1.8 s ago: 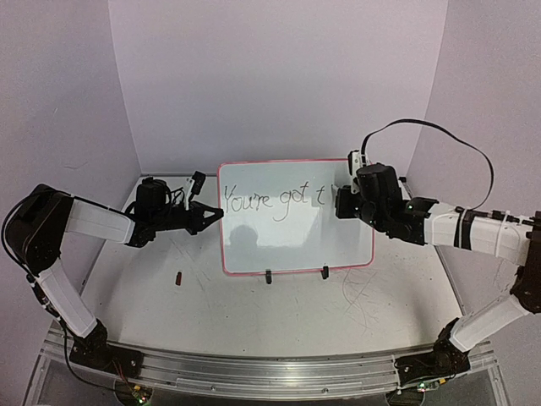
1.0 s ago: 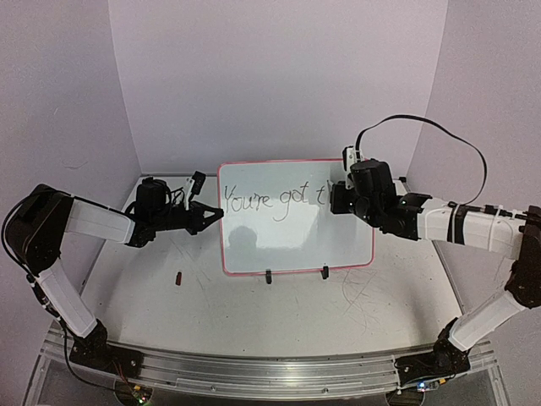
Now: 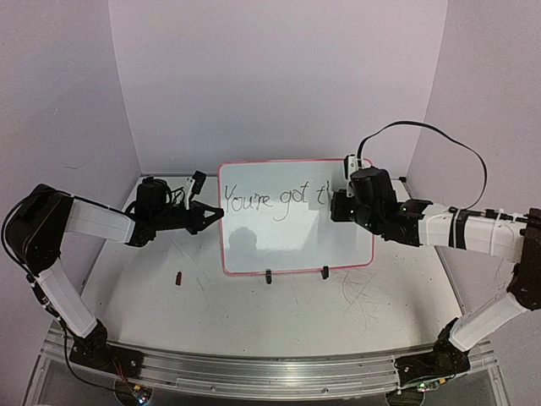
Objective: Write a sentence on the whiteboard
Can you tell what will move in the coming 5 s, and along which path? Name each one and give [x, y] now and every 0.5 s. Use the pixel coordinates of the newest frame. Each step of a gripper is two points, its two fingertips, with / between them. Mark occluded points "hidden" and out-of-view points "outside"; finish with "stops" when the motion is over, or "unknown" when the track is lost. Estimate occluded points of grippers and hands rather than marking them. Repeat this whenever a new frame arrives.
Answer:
white marker pen: [336, 195] [334, 204] [333, 205] [332, 201] [334, 196] [335, 198] [342, 199] [359, 187] [351, 194] [349, 192] [346, 191]
robot's right gripper: [336, 198]/[338, 198] [333, 209]/[335, 209] [333, 210]/[335, 210] [334, 203]/[336, 203] [338, 199]/[340, 199] [339, 201]/[341, 201] [340, 209]/[343, 209] [359, 189]/[361, 189] [346, 199]/[348, 199] stops

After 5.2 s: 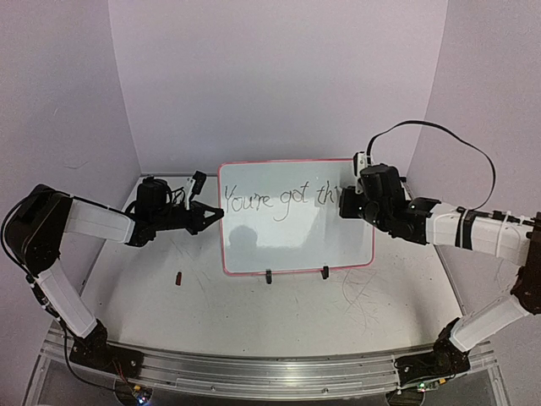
white marker pen: [345, 190] [348, 191] [346, 193] [344, 197] [344, 202] [346, 202] [353, 195] [353, 193] [350, 192] stops
robot's right gripper: [345, 194]/[347, 194] [347, 193]/[349, 193] [345, 198]/[347, 198] [345, 200]/[347, 200] [342, 208]/[344, 209] [347, 203]/[349, 203] [354, 200]/[356, 200] [354, 197]/[356, 198] [351, 197]/[353, 197] stops

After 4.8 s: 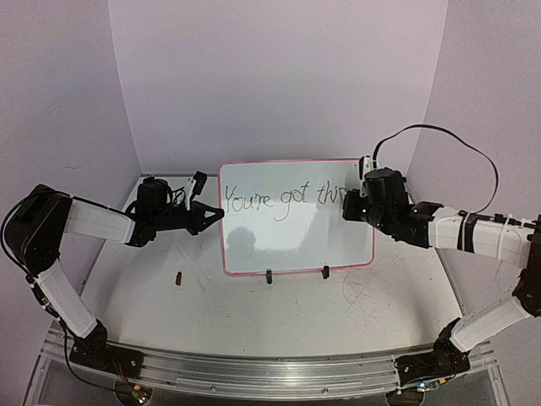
white marker pen: [348, 193] [352, 199] [353, 203] [351, 202] [353, 200] [360, 200] [360, 201] [372, 194] [389, 174] [363, 192] [352, 200]
robot's left gripper: [221, 214]/[223, 215] [221, 214]/[223, 215] [221, 214]/[223, 215] [221, 214]/[223, 215] [221, 214]/[223, 215] [221, 214]/[223, 215] [221, 214]/[223, 215] [222, 214]/[223, 215] [214, 214]/[223, 219] [166, 218]/[188, 212] [162, 277]/[179, 273]
robot's right gripper: [348, 198]/[350, 198] [351, 203]/[353, 203] [352, 208]/[354, 208] [345, 213]/[347, 213] [354, 201]/[356, 202] [359, 204]/[361, 204] [357, 208]/[359, 208] [356, 208]/[358, 208] [383, 179]/[386, 180] [357, 196]/[359, 196] [350, 200]/[352, 199]

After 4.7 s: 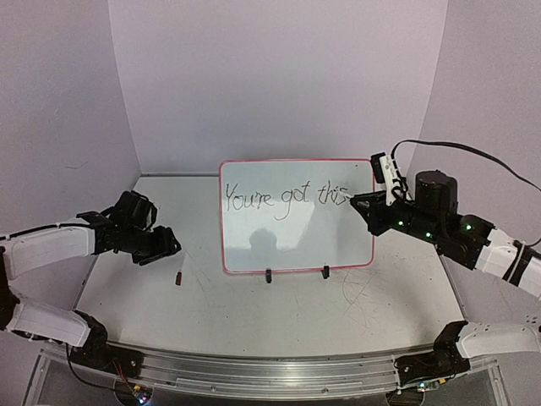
white marker pen: [353, 199] [351, 201] [349, 202] [340, 206] [304, 216] [286, 220] [274, 226] [271, 230] [263, 234] [255, 239] [247, 246]
red marker cap: [178, 278] [185, 268] [191, 257] [203, 245] [229, 236] hidden hidden hidden hidden hidden hidden
robot's left gripper: [159, 255]/[179, 247] [168, 278]/[182, 276] [174, 280]/[178, 280] [201, 252]/[204, 253] [224, 228]/[226, 232] [235, 233]/[236, 238] [237, 236]/[239, 241] [237, 236]/[239, 240] [237, 237]/[238, 242] [236, 242]/[237, 246] [232, 251]/[233, 256]
robot's right gripper: [353, 200]/[354, 199] [349, 203]/[350, 202] [352, 198]/[354, 198] [339, 213]/[340, 211] [302, 210]/[303, 209] [290, 220]/[290, 220] [274, 229]/[275, 229] [274, 231]/[275, 231] [270, 233]/[271, 233] [256, 239]/[258, 239] [248, 250]/[250, 250]

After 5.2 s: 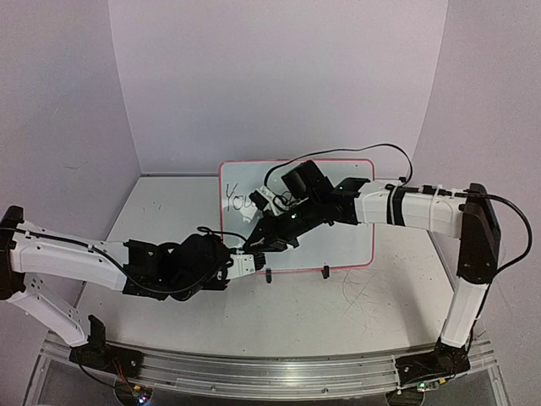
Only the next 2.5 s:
white marker pen: [243, 250] [246, 253] [272, 267] [274, 300] [275, 311] [275, 313]
robot's left gripper: [227, 250]/[228, 255] [234, 254]/[235, 259] [238, 275]/[240, 280] [238, 314]/[240, 317] [242, 307]/[246, 324] [220, 188]/[250, 214]
robot's right gripper: [244, 251]/[246, 251] [248, 244]/[260, 249] [331, 162]/[354, 167] [365, 155]/[397, 157] [368, 165]/[399, 167] [392, 151]/[425, 155]

